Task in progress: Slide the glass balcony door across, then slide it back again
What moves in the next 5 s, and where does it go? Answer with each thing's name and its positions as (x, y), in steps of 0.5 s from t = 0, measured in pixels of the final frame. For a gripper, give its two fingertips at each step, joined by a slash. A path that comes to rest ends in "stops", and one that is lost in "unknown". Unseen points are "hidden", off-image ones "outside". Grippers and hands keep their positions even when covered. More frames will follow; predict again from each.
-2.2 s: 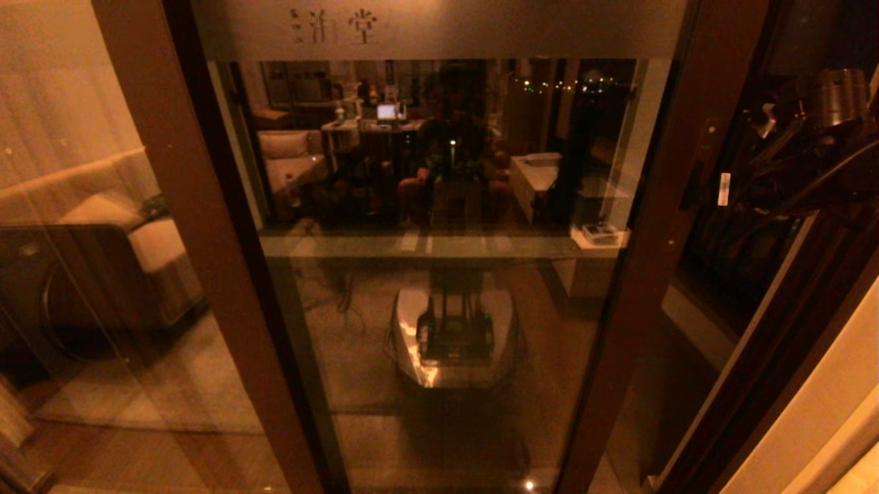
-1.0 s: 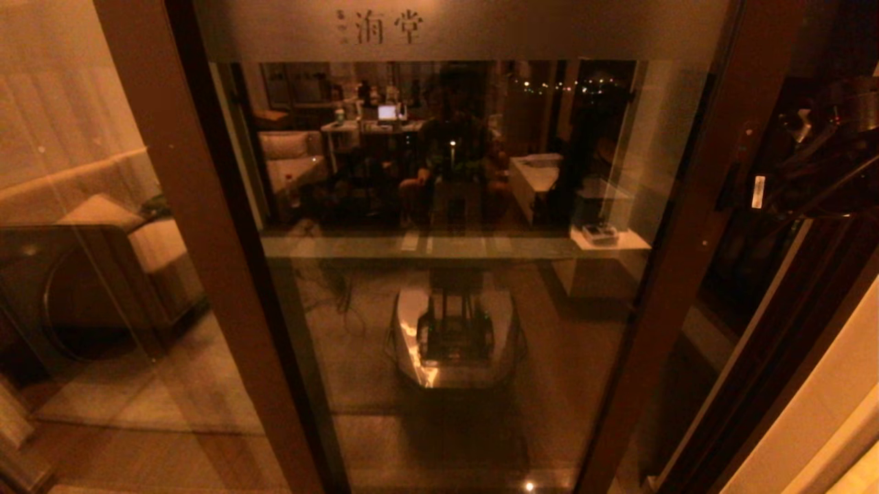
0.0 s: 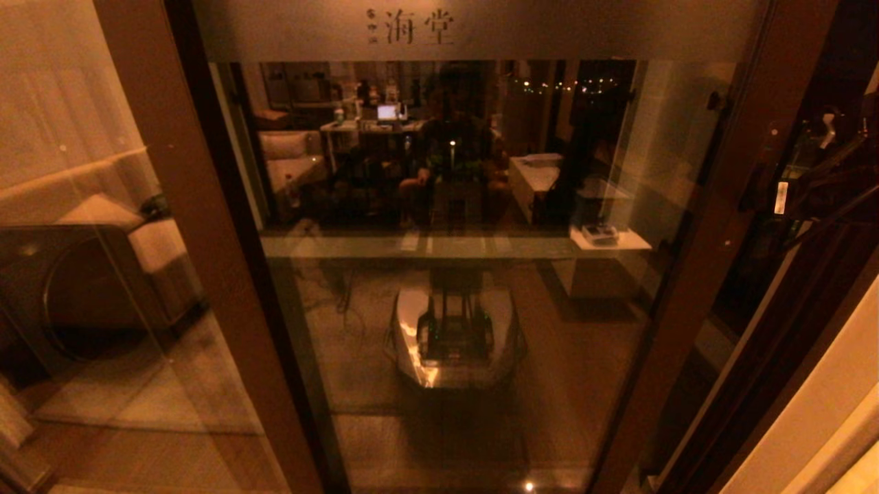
brown-framed glass sliding door: (478, 231) (486, 231) (496, 231) (502, 231) stops
robot's right gripper: (774, 197)/(777, 197) (793, 197)/(795, 197) (805, 197)/(807, 198) (815, 198)/(818, 198) (825, 200)/(827, 200) (832, 202)/(835, 202) (837, 203)/(840, 203) (844, 194)/(847, 194) (855, 183)/(858, 184) (855, 162)/(858, 162) (849, 117)/(853, 117)

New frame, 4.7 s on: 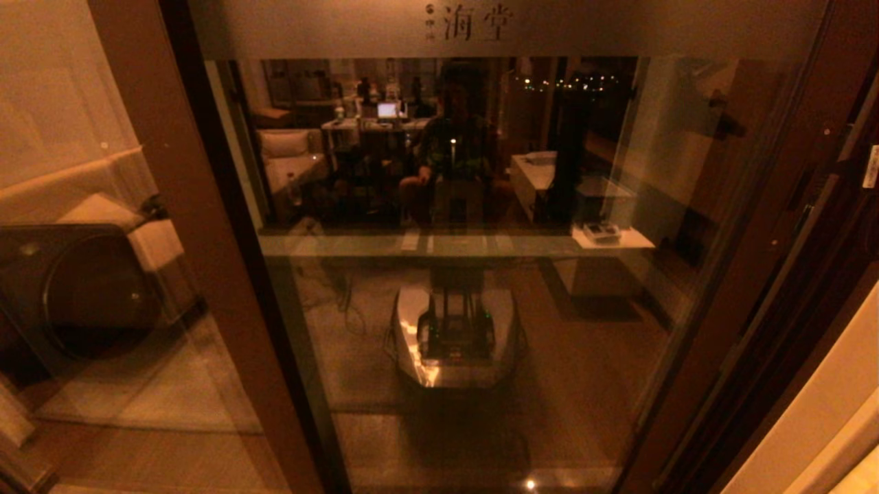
brown-framed glass sliding door: (507, 231) (507, 231) (507, 231) (507, 231) (507, 231) (507, 231) (507, 231) (508, 232) (515, 232) (524, 231) (528, 231)
robot's right gripper: (846, 157)/(850, 157) (830, 115)/(834, 115) (785, 154)/(788, 153) (801, 175)/(805, 175) (799, 174)/(802, 174) (782, 177)/(785, 177) (779, 183)/(781, 183) (784, 183)/(787, 183) (794, 184)/(796, 184) (806, 182)/(809, 182) (815, 182)/(818, 182)

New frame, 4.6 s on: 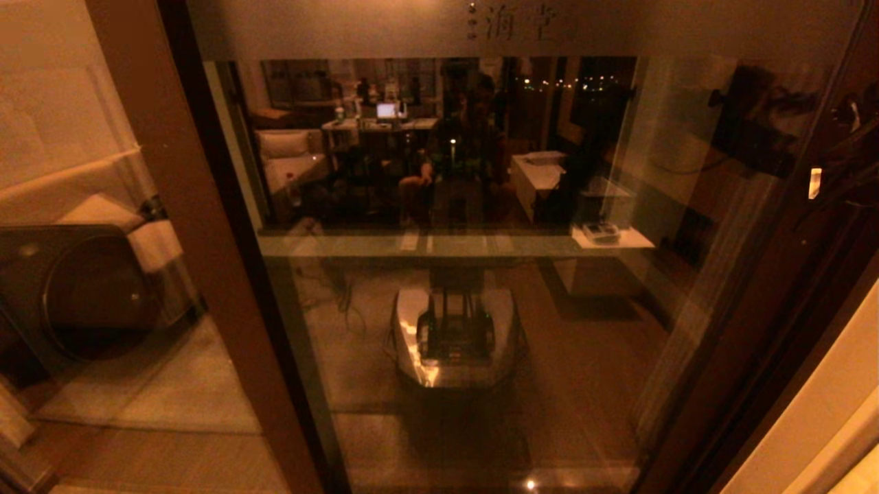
brown-framed glass sliding door: (526, 231) (528, 231) (531, 231) (533, 231) (537, 231) (539, 231) stops
robot's right gripper: (808, 182)/(811, 182) (818, 182)/(821, 182) (828, 182)/(832, 182) (834, 180)/(837, 180) (839, 181)/(842, 181) (845, 181)/(848, 181) (849, 181)/(852, 181) (850, 181)/(853, 181) (852, 181)/(855, 181) (865, 174)/(869, 174) (870, 163)/(873, 163)

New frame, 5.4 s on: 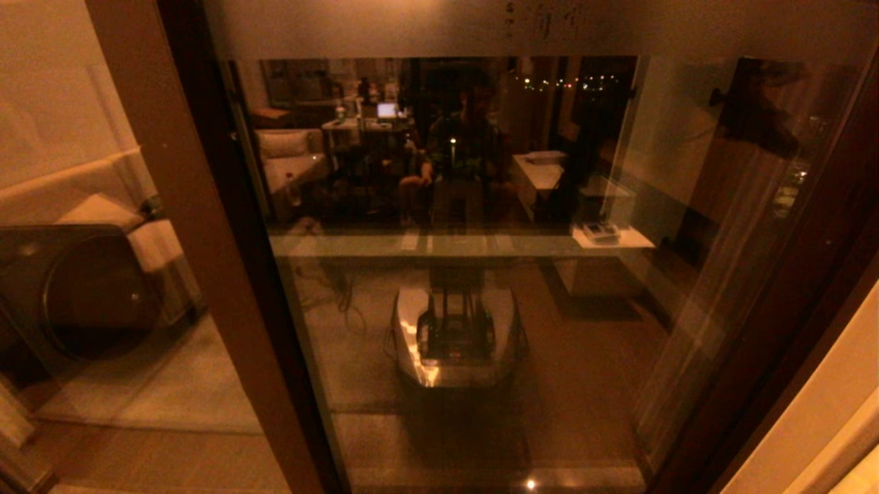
robot's right gripper: (859, 165)/(862, 165) (831, 172)/(834, 173) (817, 179)/(820, 179) (809, 183)/(811, 183) (800, 182)/(802, 182) (788, 184)/(790, 184) (784, 185)/(786, 185) (778, 186)/(780, 186) (794, 184)/(796, 184) (808, 181)/(810, 182) (801, 183)/(803, 183)

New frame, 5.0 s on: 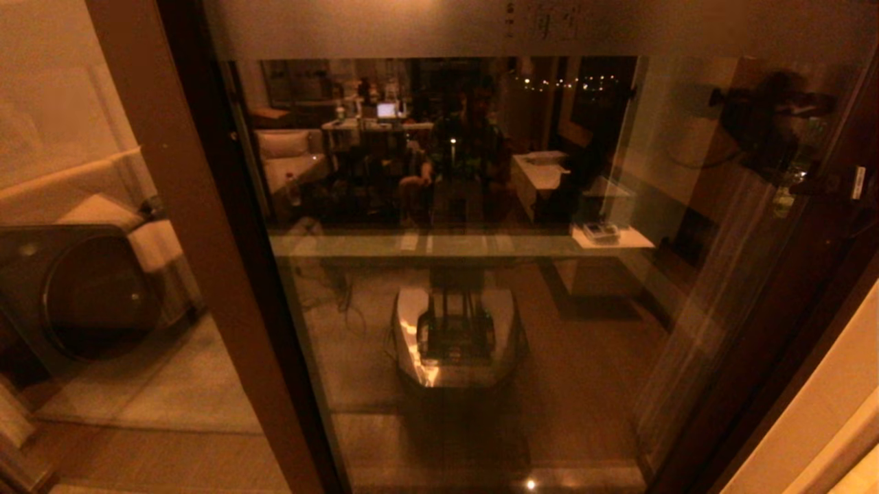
brown-framed glass sliding door: (544, 231) (544, 231) (544, 231) (542, 231) (540, 231) (535, 231) (526, 231) (517, 231) (513, 231) (506, 231) (497, 231)
robot's right gripper: (801, 183)/(803, 183) (797, 179)/(799, 180) (785, 179)/(787, 180) (779, 181)/(781, 181) (774, 182)/(776, 182) (763, 181)/(765, 182) (754, 182)/(756, 183) (738, 188)/(740, 188) (728, 190)/(730, 190) (718, 190)/(720, 190) (706, 193)/(708, 193)

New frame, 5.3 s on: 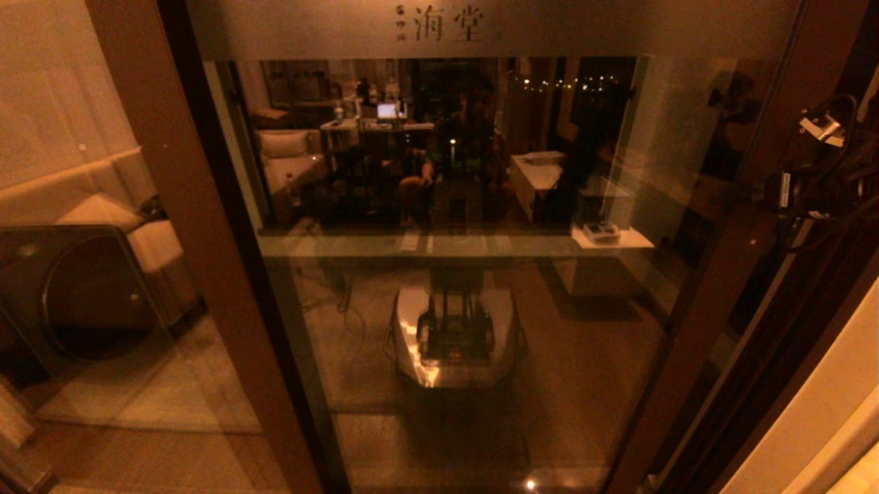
brown-framed glass sliding door: (493, 231) (493, 231) (493, 231) (493, 231) (493, 231) (493, 231) (491, 231) (487, 231) (480, 230) (467, 229) (457, 228)
robot's right gripper: (706, 193)/(708, 194) (745, 175)/(747, 176) (834, 150)/(836, 150) (855, 145)/(858, 145) (826, 154)/(829, 155) (770, 159)/(772, 159) (749, 165)/(751, 165) (735, 164)/(737, 164) (722, 164)/(724, 165) (705, 164)/(707, 165) (684, 165)/(685, 165)

